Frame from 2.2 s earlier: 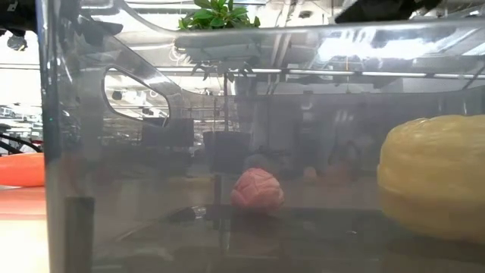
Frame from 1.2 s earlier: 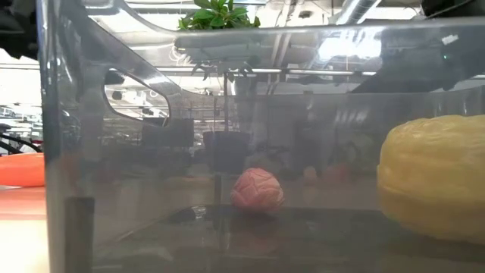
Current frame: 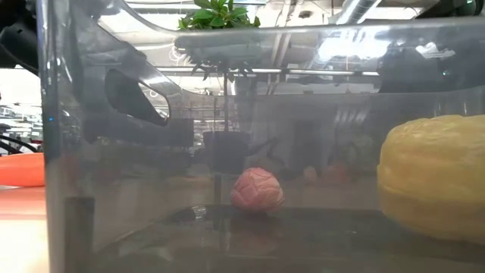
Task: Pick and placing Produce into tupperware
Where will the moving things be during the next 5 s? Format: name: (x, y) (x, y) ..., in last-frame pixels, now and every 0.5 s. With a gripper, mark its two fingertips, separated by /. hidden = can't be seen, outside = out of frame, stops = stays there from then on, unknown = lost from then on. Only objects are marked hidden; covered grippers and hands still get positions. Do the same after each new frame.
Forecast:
red toy strawberry: (259, 173) (259, 173) (259, 173) (259, 173) (259, 173) (259, 173) (259, 173) (259, 173) (259, 173) (259, 173) (241, 171)
left gripper: (163, 129)/(186, 125) (159, 155)/(189, 148) (159, 168)/(191, 159) (159, 167)/(192, 159) (158, 166)/(192, 158) (158, 165)/(192, 158) (158, 165)/(192, 158) (160, 168)/(195, 161) (162, 170)/(197, 163) (166, 172)/(202, 166) (185, 173)/(223, 164)

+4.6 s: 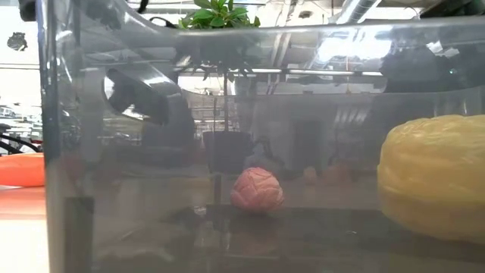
red toy strawberry: (259, 173) (236, 171) (244, 176) (244, 177) (244, 177) (244, 177) (244, 177) (245, 177) (249, 177) stops
left gripper: (167, 173)/(203, 167) (189, 173)/(227, 163) (205, 166)/(243, 155) (208, 167)/(249, 158) (212, 172)/(253, 163) (217, 176)/(257, 169) (219, 178)/(259, 172) (224, 179)/(262, 174) (231, 180)/(264, 175) (236, 180)/(264, 176) (236, 180)/(264, 176)

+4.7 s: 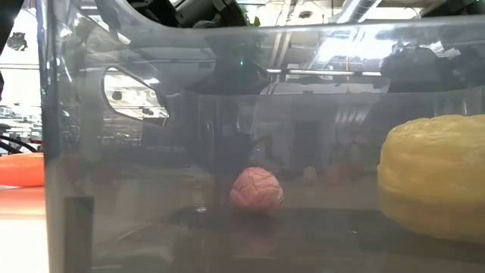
red toy strawberry: (250, 177) (250, 177) (260, 164) (293, 68) (303, 40) (296, 66) (294, 150) (285, 185) (280, 206) stops
left gripper: (236, 180)/(264, 176) (236, 180)/(264, 176) (244, 168)/(277, 164) (277, 78)/(309, 66) (292, 58)/(322, 37) (292, 93)/(322, 60) (291, 112)/(317, 73) (254, 44)/(273, 34) (231, 4)/(246, 11) outside (95, 19)/(115, 23)
right gripper: (360, 140)/(386, 144) (360, 140)/(386, 144) (360, 140)/(386, 144) (360, 140)/(386, 144) (360, 140)/(386, 144) (360, 140)/(386, 144) (360, 140)/(386, 144) (360, 140)/(386, 144) (359, 139)/(386, 143) (348, 124)/(373, 130) (326, 104)/(349, 111)

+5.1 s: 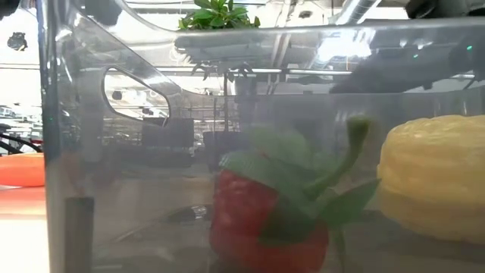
red toy pepper: (339, 174) (339, 174) (339, 174) (339, 174) (339, 174) (339, 174) (339, 174) (339, 174) (335, 160) (316, 115) (313, 62)
left gripper: (95, 19)/(115, 23) (87, 46)/(105, 42) stops
right gripper: (322, 102)/(345, 110) (322, 125)/(352, 129) (322, 140)/(356, 144) (324, 154)/(360, 157) (324, 165)/(360, 168) (324, 173)/(357, 175) (327, 174)/(353, 176) (327, 174)/(352, 176) (323, 159)/(348, 161) (306, 106)/(329, 113) (302, 48)/(329, 60)

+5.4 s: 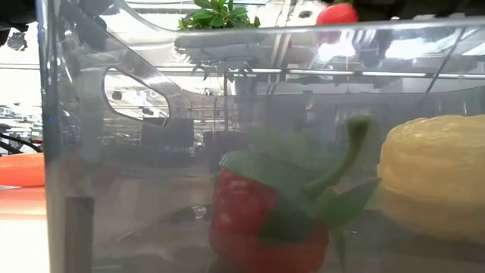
red toy pepper: (337, 22) (323, 1) (305, 72) hidden hidden hidden hidden hidden hidden hidden hidden
left gripper: (89, 47)/(105, 42) (100, 52)/(117, 14) (102, 52)/(120, 11) (111, 62)/(129, 27) (120, 72)/(138, 42) (135, 85)/(152, 59) (163, 99)/(186, 85) (205, 129)/(233, 121) (231, 152)/(261, 144) (242, 167)/(273, 159) (246, 176)/(274, 171)
right gripper: (322, 9)/(359, 27) (305, 2)/(343, 14) (265, 6)/(345, 83) (275, 4)/(335, 60) (286, 3)/(324, 37) (314, 2)/(330, 20) (331, 3)/(362, 23) (349, 3)/(388, 59) (354, 6)/(394, 62) (354, 9)/(396, 64) (353, 11)/(397, 65)

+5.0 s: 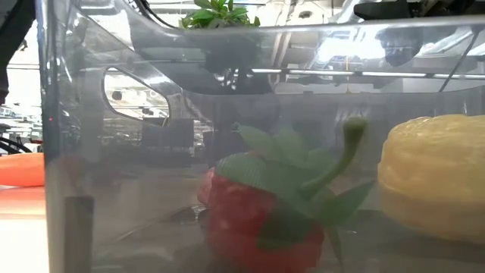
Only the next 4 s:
dark purple plum: hidden hidden hidden hidden (300, 61) (297, 63) (291, 66) (290, 80) hidden
left gripper: (246, 176)/(274, 171) (251, 179)/(273, 175) (257, 172)/(276, 167) (275, 134)/(291, 122) (293, 97)/(306, 77) (293, 80)/(311, 56) (282, 78)/(310, 51) (258, 71)/(311, 47) (254, 68)/(305, 61)
right gripper: (353, 11)/(397, 65) (353, 12)/(397, 66) (352, 15)/(399, 69) (355, 15)/(401, 72) (358, 15)/(403, 75) (359, 16)/(404, 76) (358, 18)/(405, 77) (358, 20)/(405, 78) (356, 23)/(407, 80)

